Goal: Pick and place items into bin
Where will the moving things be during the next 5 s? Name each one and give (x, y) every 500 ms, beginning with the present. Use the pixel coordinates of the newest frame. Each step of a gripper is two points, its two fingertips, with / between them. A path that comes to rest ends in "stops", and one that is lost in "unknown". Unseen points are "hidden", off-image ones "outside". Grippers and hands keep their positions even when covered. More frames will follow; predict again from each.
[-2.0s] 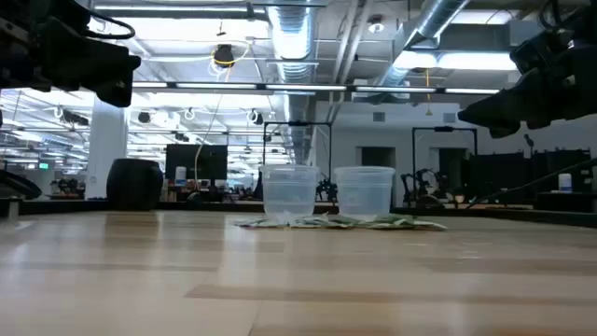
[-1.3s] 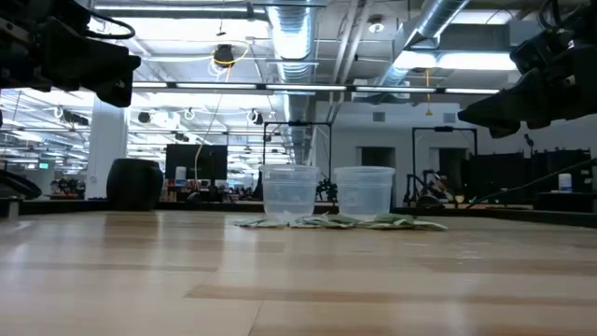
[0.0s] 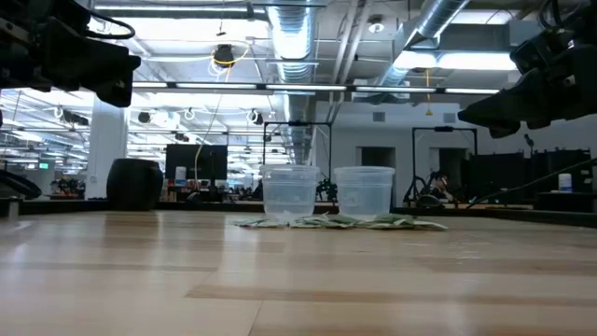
robot's right gripper: (464, 115)/(456, 120) (464, 115)/(456, 120) (464, 115)/(456, 120) (464, 115)/(456, 120) (464, 115)/(456, 120) (464, 115)/(456, 120) (460, 79)/(452, 89) (443, 102)/(439, 109) (440, 163)/(435, 164) (424, 182)/(419, 184) (431, 204)/(422, 206)

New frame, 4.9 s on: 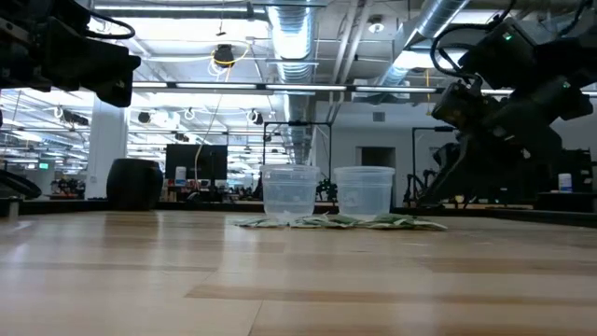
pale green packet: (421, 224) (416, 223) (413, 222) (408, 207) (369, 159) (359, 150) (358, 151) (362, 200) (362, 212) stops
pale green packet: (394, 220) (392, 220) (392, 220) (398, 221) (406, 222) stops
robot's right gripper: (429, 199)/(421, 201) (430, 227)/(422, 226) (429, 232)/(424, 231) (431, 226)/(430, 226) (356, 144)/(355, 145) (345, 142)/(345, 142) (366, 155)/(366, 155) (364, 154)/(365, 154) (388, 160)/(388, 161) (401, 173)/(400, 173) (415, 222)/(413, 218)

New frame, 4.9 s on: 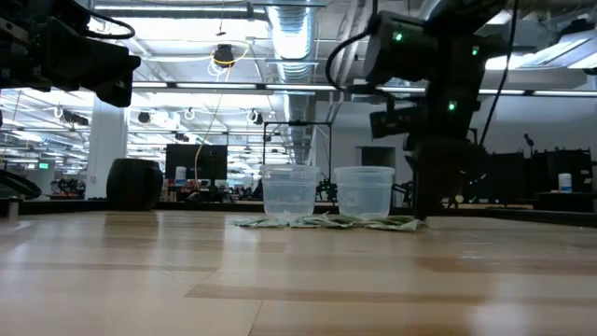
pale green packet: (406, 222) (404, 222) (404, 222) (404, 222) (405, 222) (407, 213) (396, 160) (373, 114) (367, 166) (366, 209) (367, 210)
robot's right gripper: (414, 220)/(412, 216) (419, 222)/(417, 217) (414, 220)/(412, 214) (407, 219)/(405, 214) (408, 223)/(407, 220) (428, 224)/(428, 223) (395, 141)/(395, 141) (373, 126)/(373, 126) (370, 143)/(370, 142) (379, 144)/(382, 143) (420, 52)/(418, 54)

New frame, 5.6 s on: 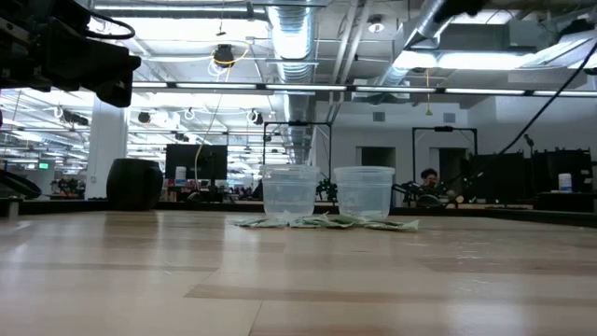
pale green packet: (395, 226) (395, 226) (395, 226) (395, 226) (395, 226) (395, 227) (398, 173) (383, 134) (359, 145) (365, 194) (367, 210)
robot's right gripper: (441, 23)/(436, 29) (437, 94)/(431, 96) (424, 159)/(417, 157) (411, 194)/(404, 191) (408, 228)/(400, 224) (413, 234)/(406, 231) (445, 210)/(445, 210) (372, 110)/(372, 110) (363, 156)/(363, 156) (359, 152)/(359, 152) (388, 128)/(388, 129)

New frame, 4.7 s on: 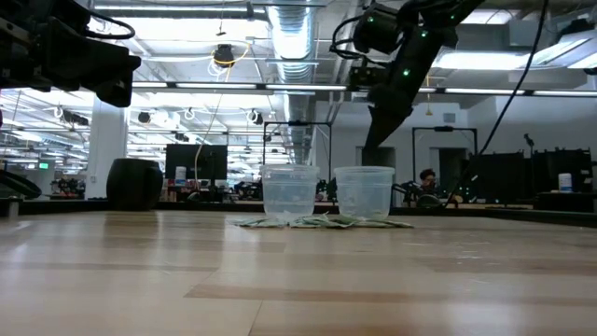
pale green packet: (387, 224) (387, 224) (387, 224) (387, 224) (386, 223) (380, 221) (372, 210) (358, 158) (353, 128) (366, 159) (372, 204)
robot's right gripper: (367, 151)/(367, 150) (389, 117)/(390, 119) (413, 154)/(412, 156) (407, 160)/(406, 162) (400, 205)/(400, 206) (395, 234)/(395, 233) (396, 230)/(396, 230) (369, 185)/(369, 186) (356, 115)/(356, 115) (369, 138)/(371, 139) (365, 126)/(366, 129)

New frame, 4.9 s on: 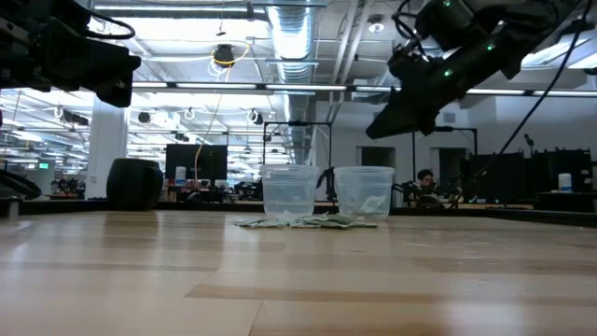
pale green packet: (354, 223) (353, 223) (346, 222) (344, 219) (348, 220) (366, 195) (373, 160) (374, 149) (364, 198) (362, 208) (362, 208)
robot's right gripper: (365, 132)/(366, 134) (364, 157)/(364, 159) (360, 230)/(360, 229) (358, 226)/(358, 226) (355, 223)/(355, 223) (380, 200)/(380, 200) (376, 133)/(376, 133) (377, 146)/(378, 146) (376, 145)/(379, 146) (364, 124)/(366, 126) (365, 112)/(366, 114)

